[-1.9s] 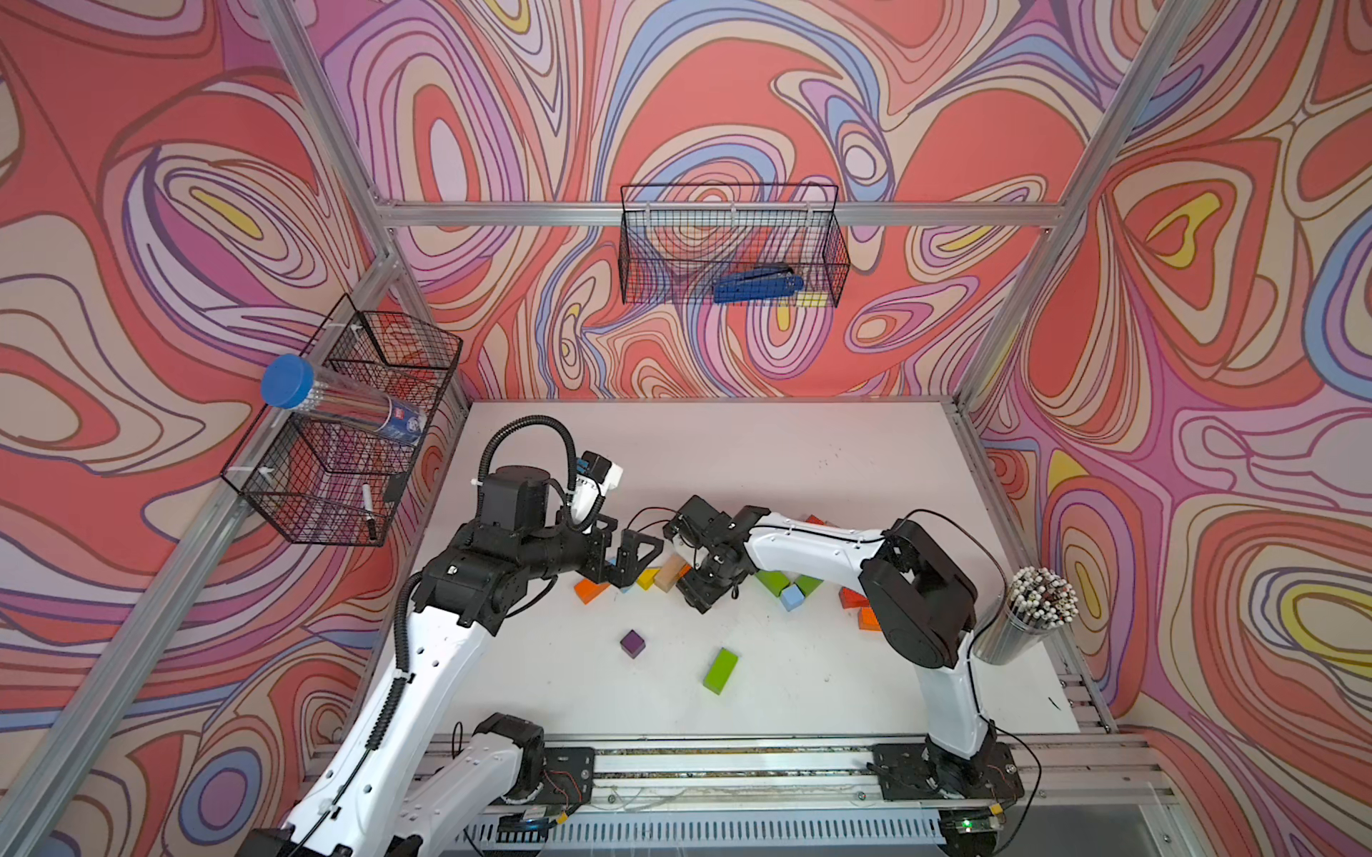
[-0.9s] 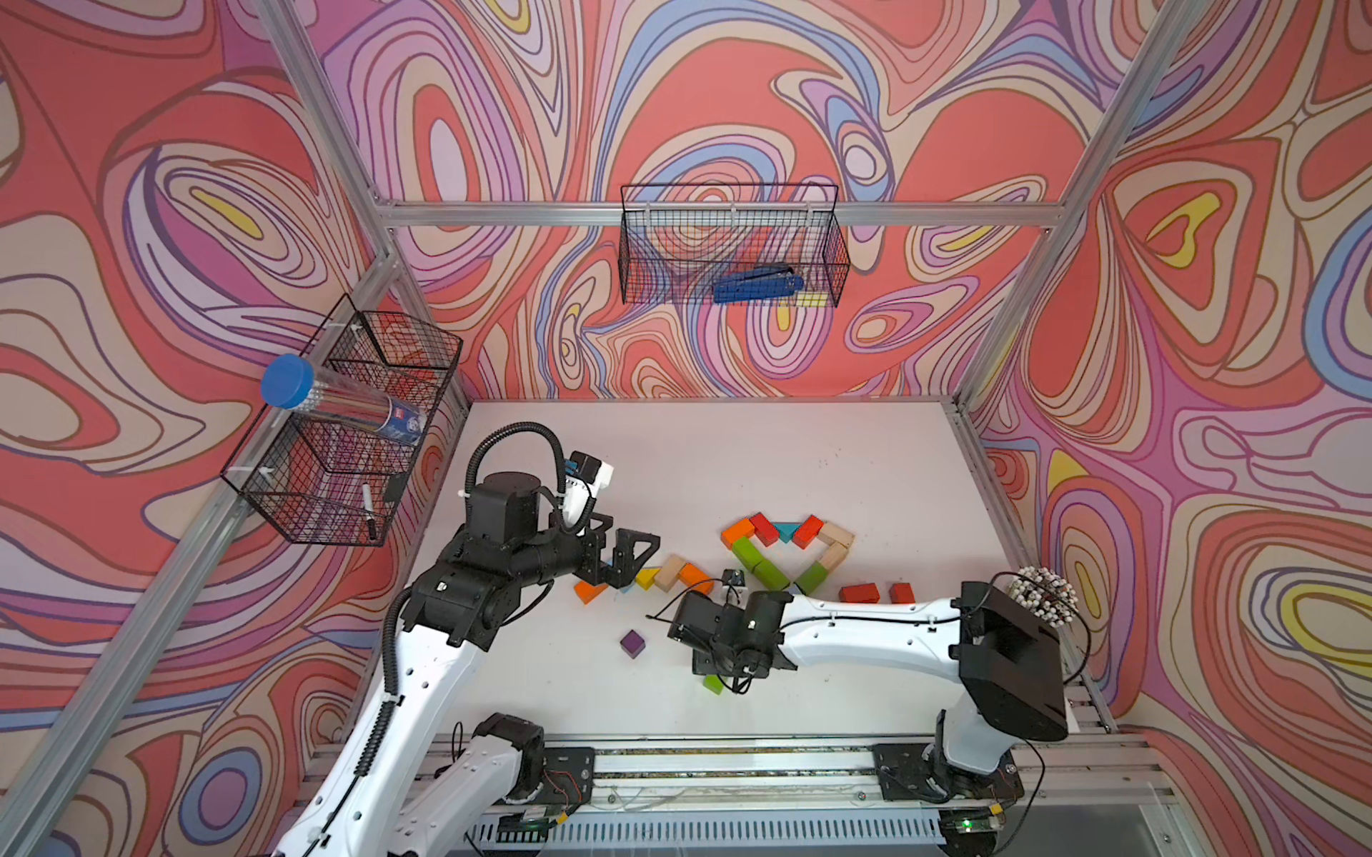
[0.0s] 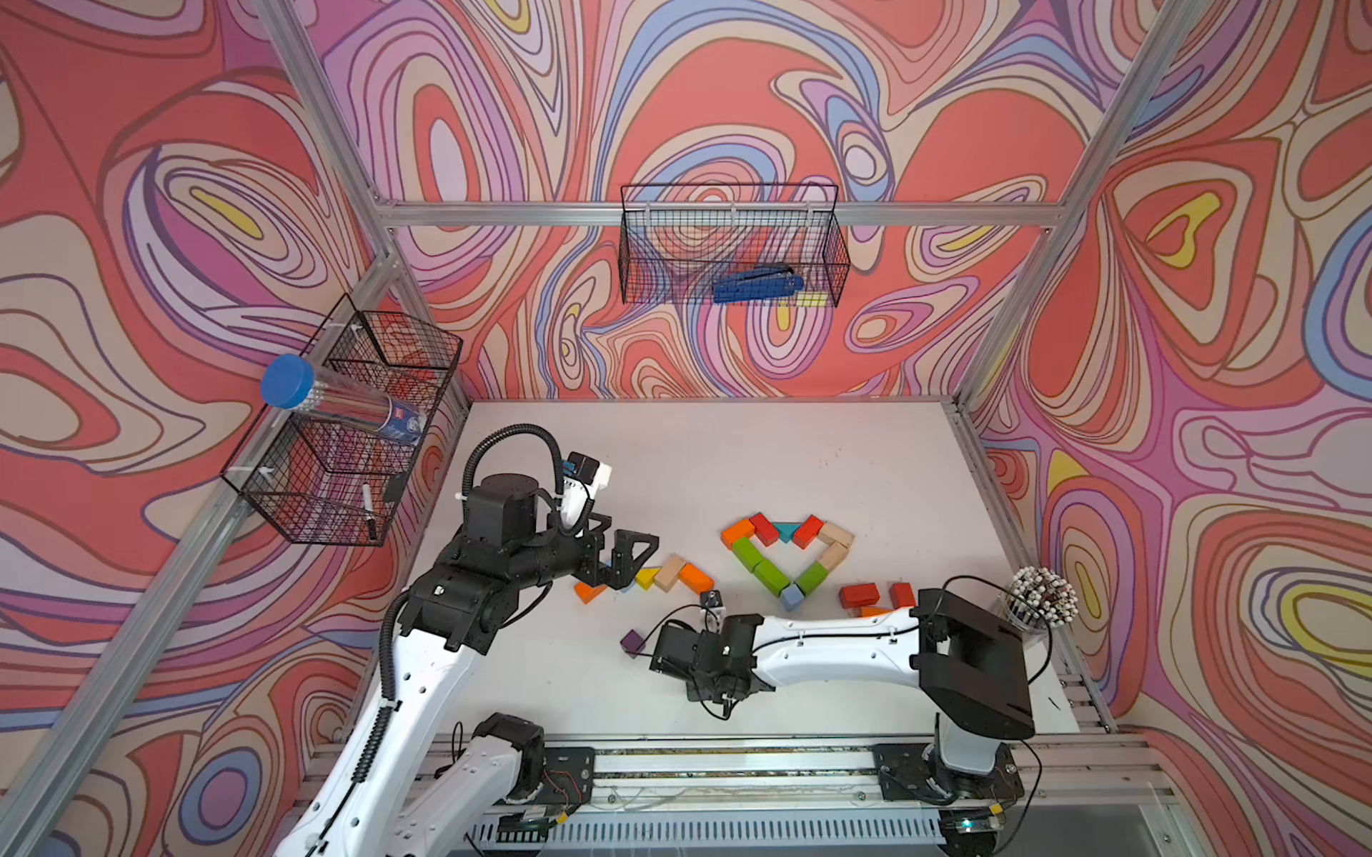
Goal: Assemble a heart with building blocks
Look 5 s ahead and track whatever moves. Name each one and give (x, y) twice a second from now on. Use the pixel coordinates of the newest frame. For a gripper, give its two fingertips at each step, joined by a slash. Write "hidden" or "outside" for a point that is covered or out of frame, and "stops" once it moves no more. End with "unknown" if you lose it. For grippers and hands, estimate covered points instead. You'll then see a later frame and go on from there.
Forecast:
robot's left gripper: (612, 522)/(657, 542) (612, 523)/(658, 542) (596, 518)/(646, 534) (563, 511)/(621, 523) (548, 511)/(609, 520) (557, 513)/(616, 523) (567, 514)/(624, 526) stops
robot's right gripper: (699, 677)/(727, 673) (702, 683)/(720, 679) (677, 665)/(694, 656) (636, 634)/(650, 623) (615, 623)/(629, 612) (610, 626)/(624, 615) stops

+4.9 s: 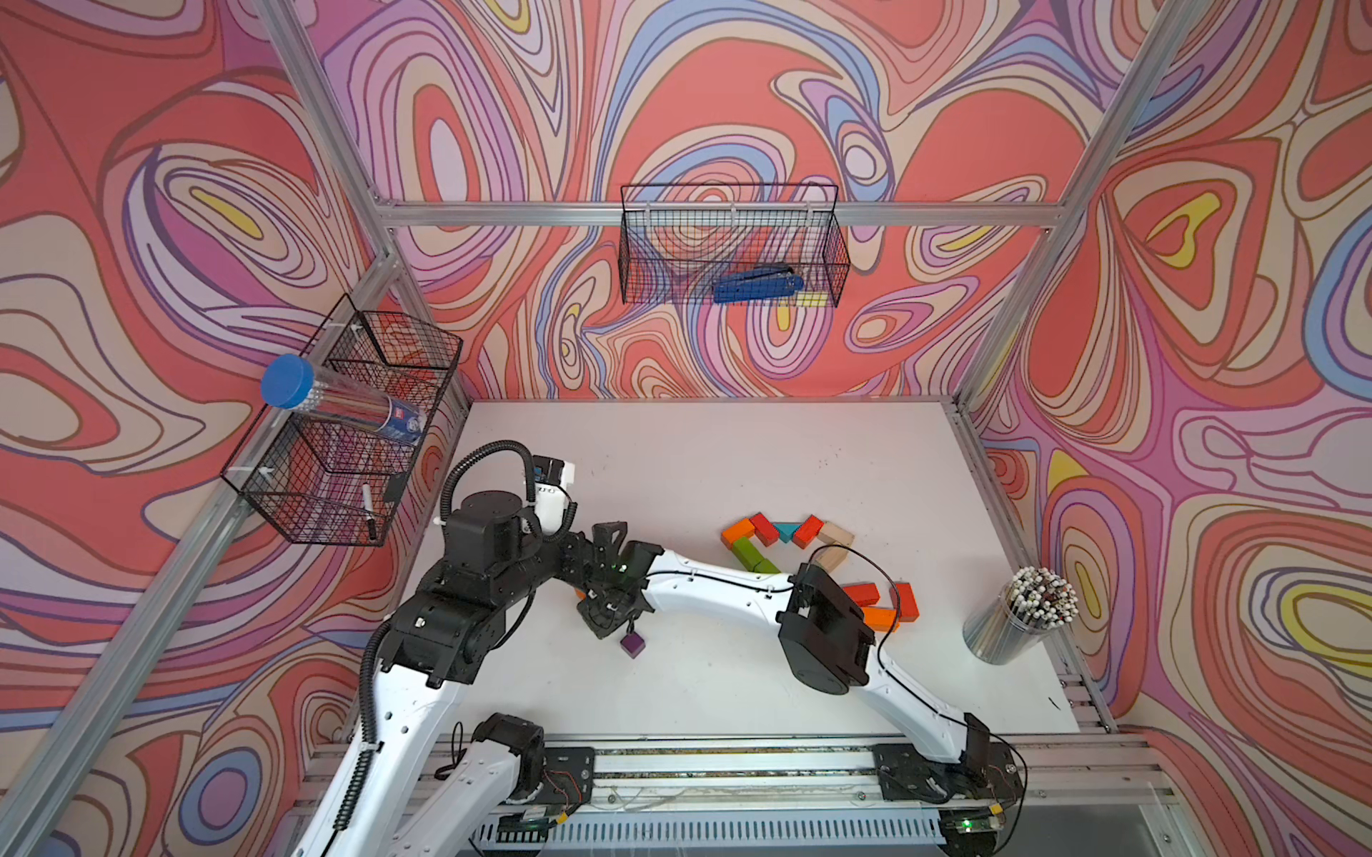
robot's left gripper: (569, 514)/(626, 526) (569, 513)/(626, 526) (576, 512)/(630, 526) (608, 521)/(655, 535) (629, 530)/(672, 545) (631, 529)/(674, 544) (632, 529)/(675, 544) (632, 529)/(675, 544) (632, 529)/(675, 544) (628, 527)/(673, 541) (608, 534)/(658, 542)
robot's right gripper: (600, 618)/(615, 606) (594, 628)/(623, 605) (612, 638)/(651, 607) (678, 622)/(724, 601) (792, 580)/(842, 583) (839, 579)/(890, 590) (837, 587)/(886, 598) (844, 583)/(887, 593) (847, 583)/(881, 591) (838, 567)/(872, 575) (727, 620)/(758, 606)

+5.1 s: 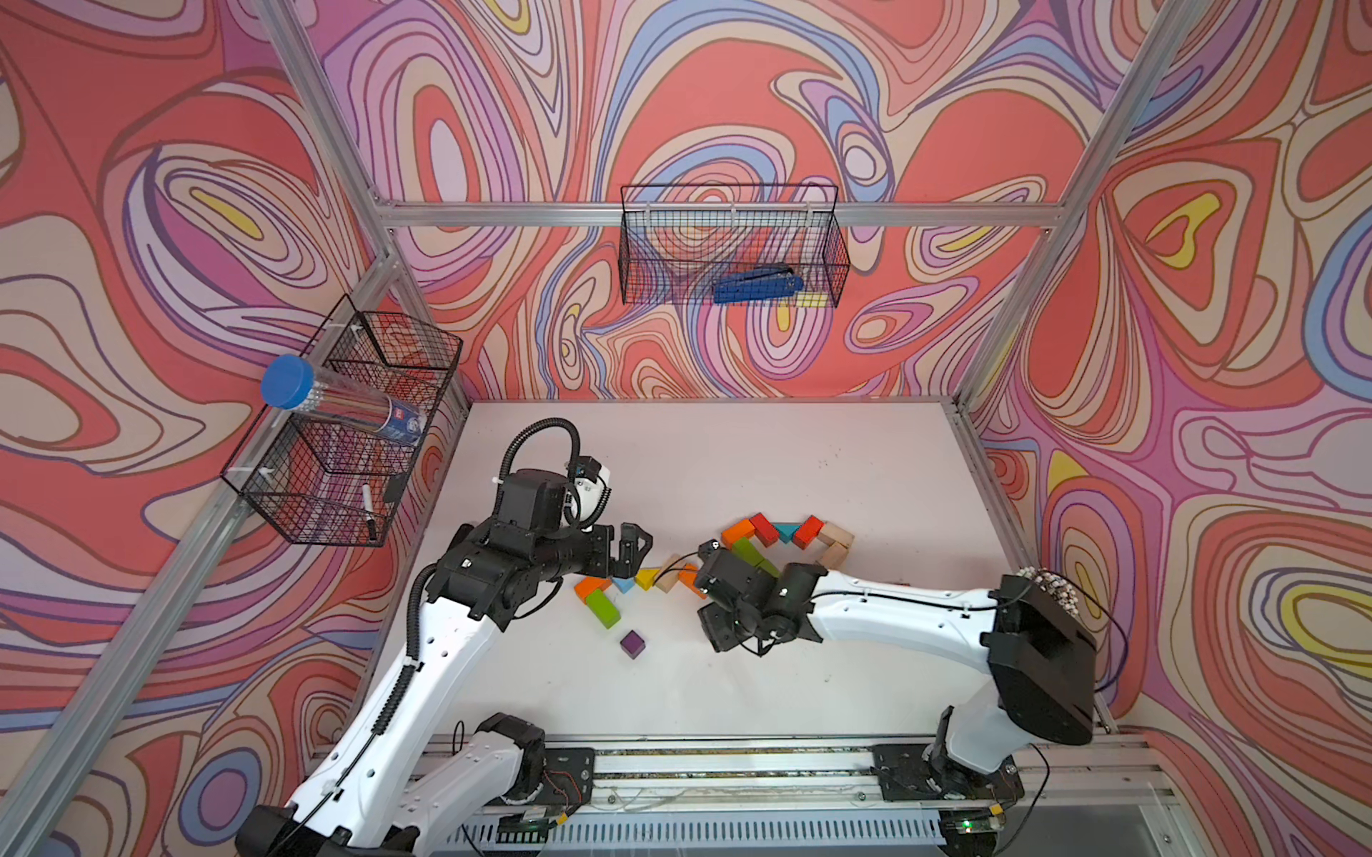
robot's left gripper: (599, 534)/(651, 541) (578, 554)/(634, 557) (593, 576)/(642, 576) (637, 601)/(677, 608) (656, 621)/(685, 632) (666, 620)/(694, 635) (674, 620)/(694, 632) (677, 612)/(691, 621) (681, 604)/(694, 614) stops
robot's right gripper: (706, 626)/(736, 609) (660, 630)/(690, 608) (669, 634)/(708, 602) (724, 607)/(764, 580) (752, 621)/(787, 595) stops

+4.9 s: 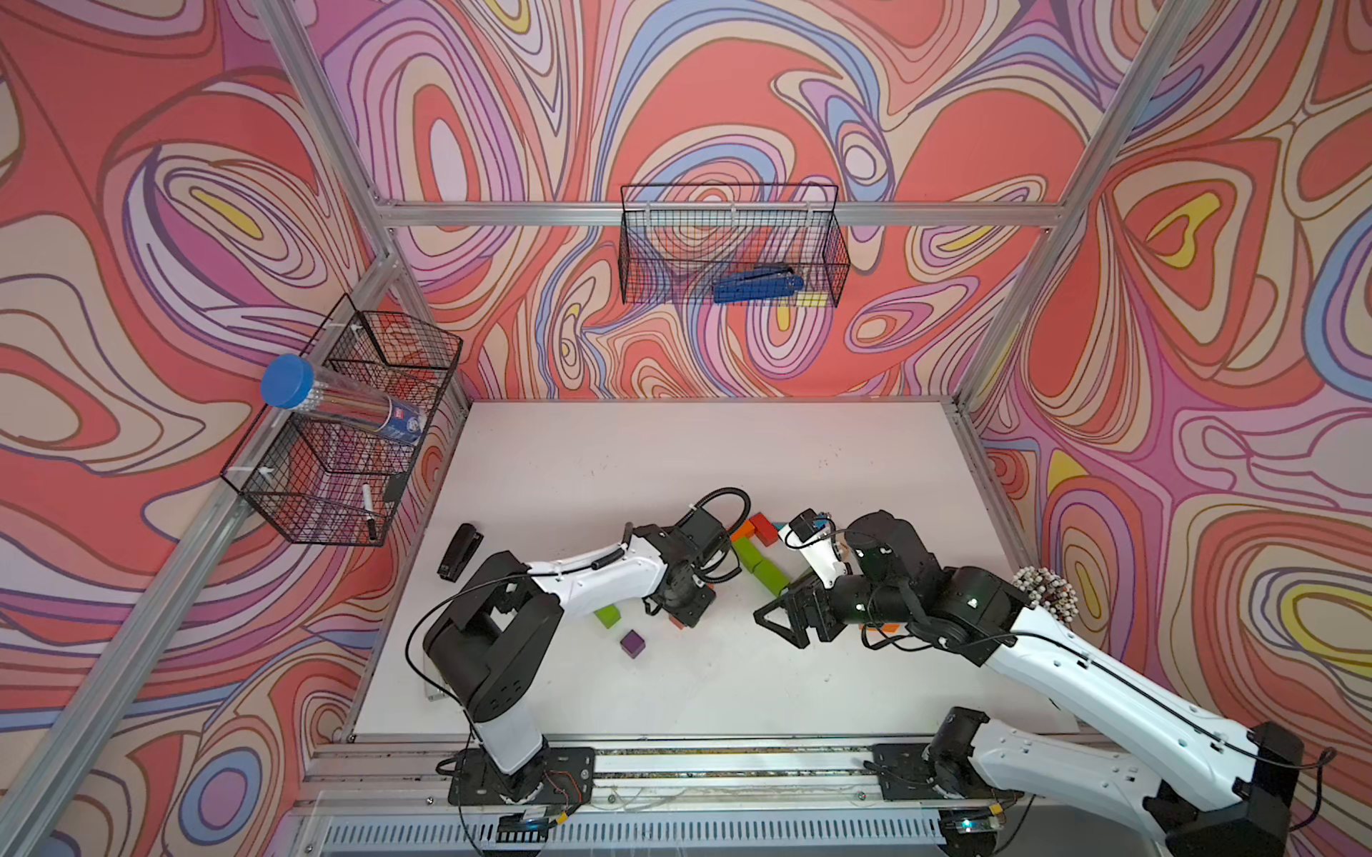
robot's left gripper: (681, 602)/(695, 612) (681, 602)/(695, 612) (681, 600)/(696, 611) (678, 598)/(697, 612) (681, 599)/(696, 610) (682, 598)/(696, 610) (682, 598)/(697, 609) (678, 594)/(702, 612) (683, 551)/(724, 574) (699, 493)/(745, 522) (703, 503)/(746, 532)
robot's right gripper: (756, 617)/(789, 592) (756, 616)/(789, 592) (756, 617)/(789, 592) (756, 617)/(789, 593) (756, 617)/(789, 593) (755, 616)/(789, 593) (755, 617)/(788, 593) (755, 617)/(788, 593) (783, 588)/(832, 582) (840, 580)/(894, 604) (857, 611)/(909, 646)

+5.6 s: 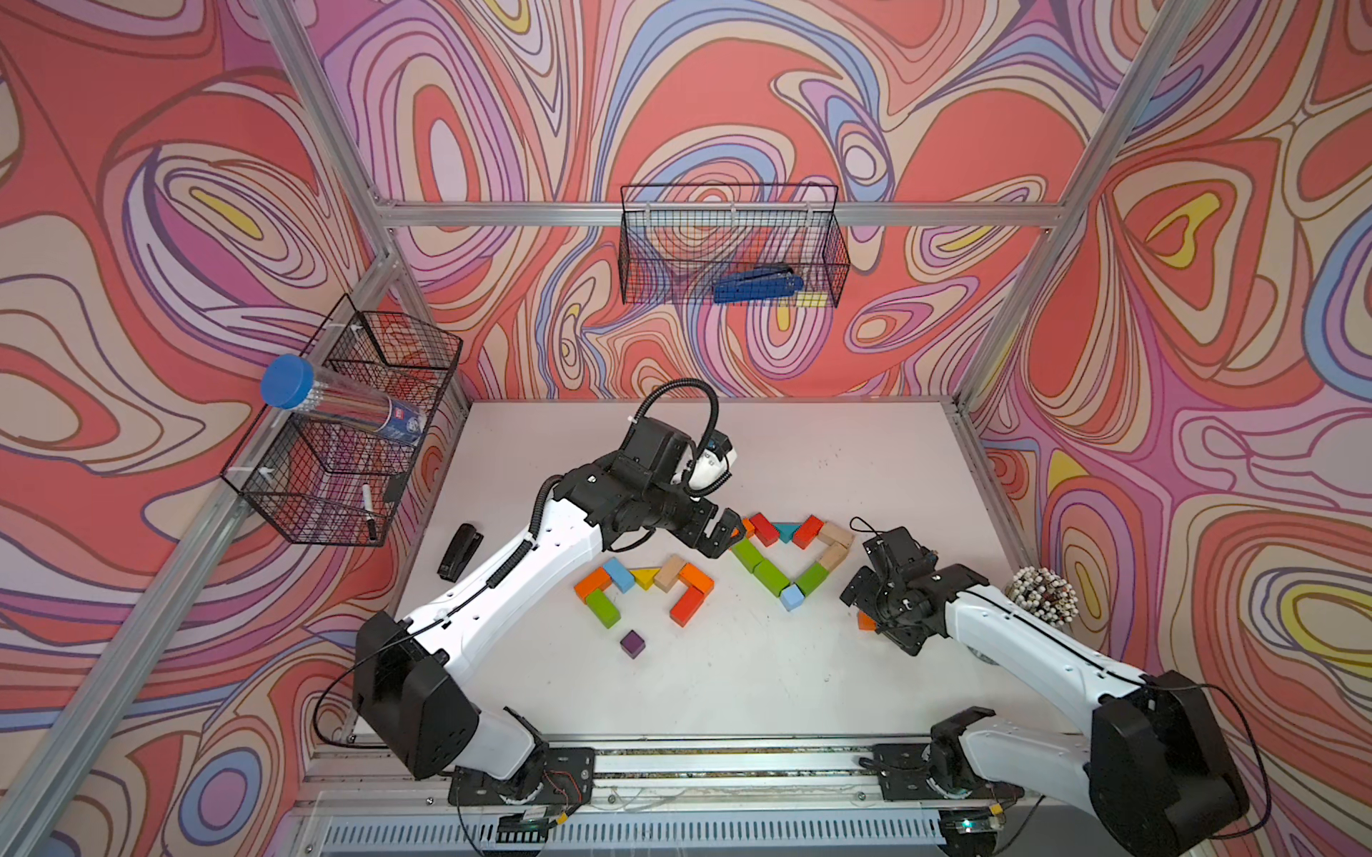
orange rectangular block: (877, 621) (876, 619) (875, 617) (862, 602) (790, 585) (692, 585) (643, 591) (635, 620) (628, 637) (622, 641) hidden
small purple cube: (632, 643) (632, 643) (632, 643) (632, 643) (632, 643) (632, 643) (632, 643) (630, 646) (621, 657) (613, 666) (613, 666)
robot's left gripper: (700, 503)/(744, 534) (699, 503)/(743, 533) (699, 502)/(742, 533) (674, 489)/(719, 512) (647, 479)/(694, 492) (593, 465)/(641, 463) stops
robot's right gripper: (851, 597)/(894, 632) (858, 600)/(878, 614) (861, 602)/(881, 611) (865, 582)/(880, 588) (794, 580)/(809, 580) (663, 584)/(677, 578) (640, 601)/(653, 592) (638, 624)/(649, 612) (623, 645)/(634, 632) (628, 643)/(640, 630) (634, 635)/(646, 623)

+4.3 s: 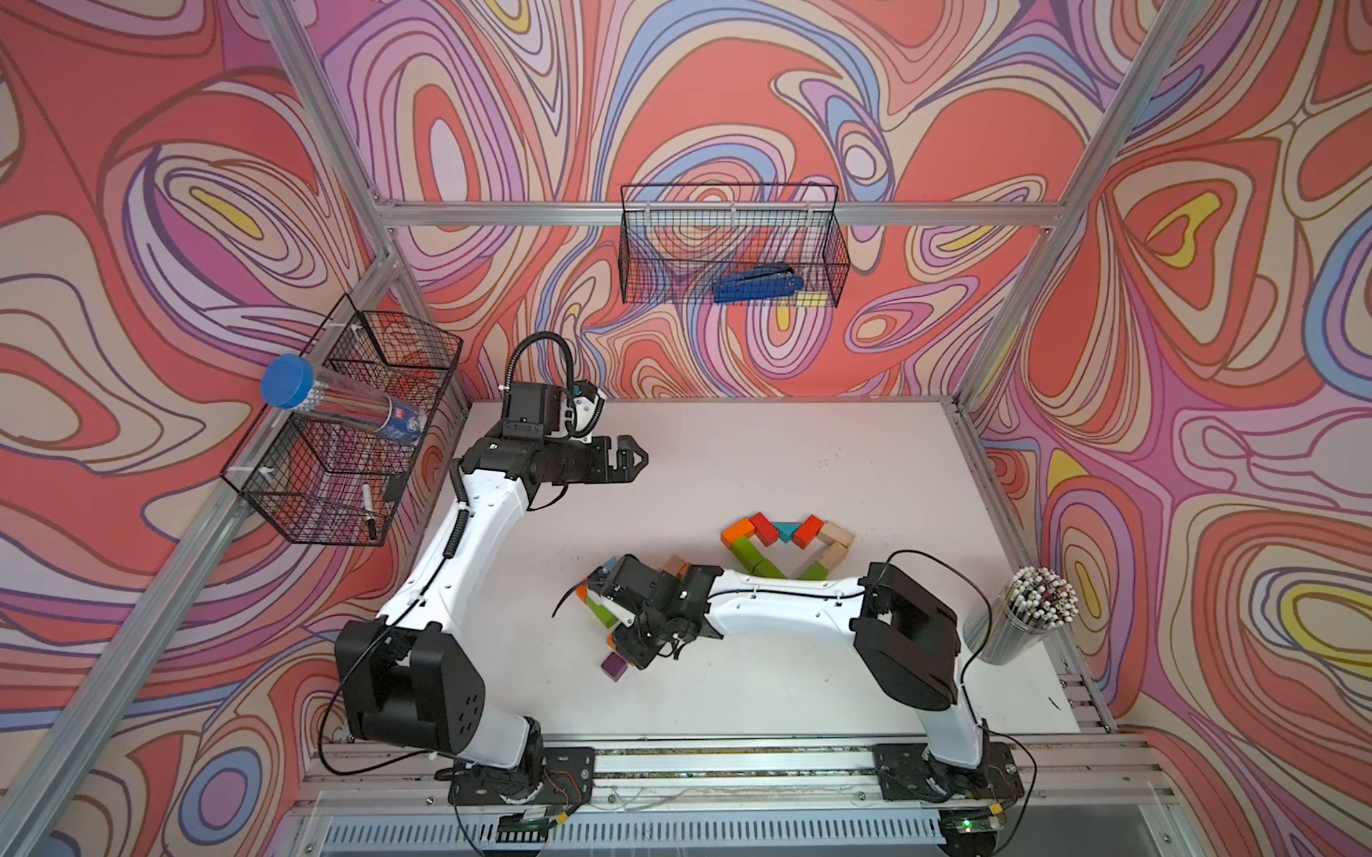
robot's left gripper: (601, 462)/(647, 459) (602, 462)/(648, 459) (603, 462)/(648, 459) (603, 462)/(649, 459) (603, 461)/(649, 459) (603, 461)/(649, 458) (603, 461)/(649, 458) (605, 461)/(650, 459) (609, 461)/(653, 458) (620, 463)/(664, 463) (638, 474)/(683, 478)
robot's right gripper: (620, 650)/(631, 637) (637, 637)/(649, 625) (628, 636)/(640, 624) (624, 638)/(636, 626) (622, 637)/(634, 625) (619, 636)/(631, 625) (613, 640)/(633, 621) (623, 646)/(651, 620) (702, 576)/(740, 563) (778, 526)/(821, 532) (797, 498)/(834, 513)

